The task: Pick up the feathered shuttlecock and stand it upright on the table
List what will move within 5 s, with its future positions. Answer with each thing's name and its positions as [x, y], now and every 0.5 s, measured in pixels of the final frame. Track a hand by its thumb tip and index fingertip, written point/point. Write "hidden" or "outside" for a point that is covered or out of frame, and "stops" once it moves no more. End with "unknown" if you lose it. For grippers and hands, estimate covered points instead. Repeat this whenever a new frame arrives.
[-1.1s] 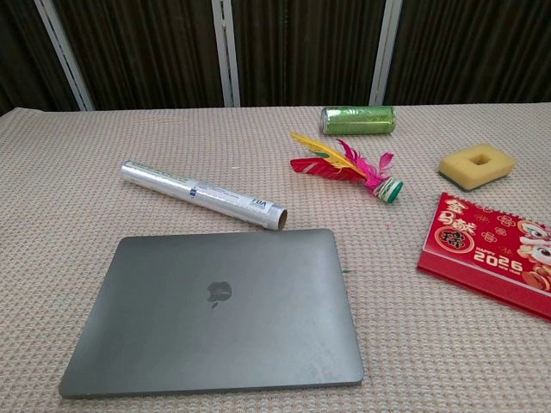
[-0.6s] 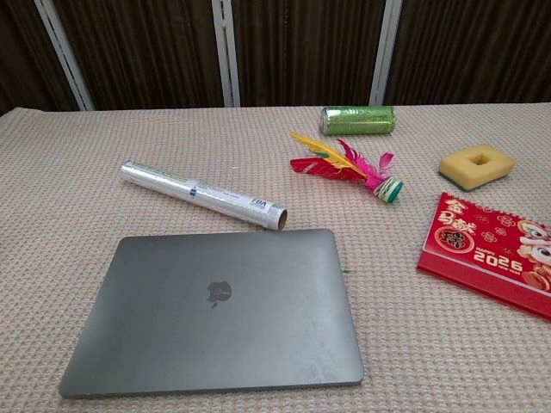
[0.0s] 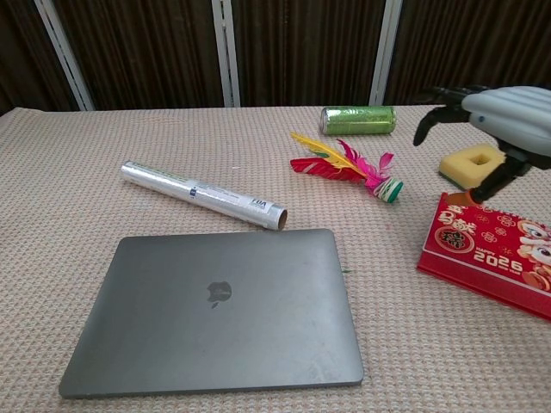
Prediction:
colorful feathered shuttlecock: [351, 169] [351, 169] [351, 170] [351, 170] [351, 169] [363, 168] [387, 157] [426, 125] [462, 73] [451, 77] [428, 92]
right robot hand: [447, 200]/[416, 144] [386, 188]/[365, 144] [366, 190]/[347, 152] [351, 187]/[335, 154] [347, 182]/[336, 153] [356, 177]/[350, 153] [379, 164]/[373, 140] [416, 130]/[414, 106] [435, 78]/[455, 60] [419, 84]/[443, 76] [399, 93]/[422, 89]
left robot hand: outside outside outside outside outside outside outside [11, 153]/[0, 99] [23, 158]/[0, 102] [31, 161]/[0, 103] [32, 163]/[0, 104]

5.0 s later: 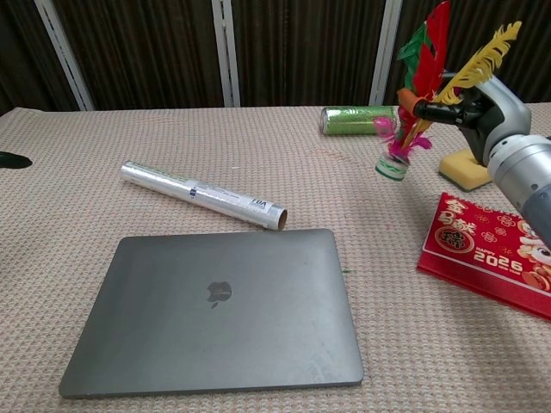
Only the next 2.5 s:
colorful feathered shuttlecock: [428, 92] [406, 150] [382, 185] [389, 187] stops
right robot hand: [399, 93]/[422, 89] [384, 143]/[403, 135] [362, 180]/[382, 161] [359, 185]/[393, 97] [475, 128]/[479, 18] outside
left robot hand: [32, 163]/[0, 104] [35, 168]/[0, 108] [36, 169]/[0, 109] [32, 163]/[0, 104] [26, 157]/[0, 100] [15, 141]/[0, 87]

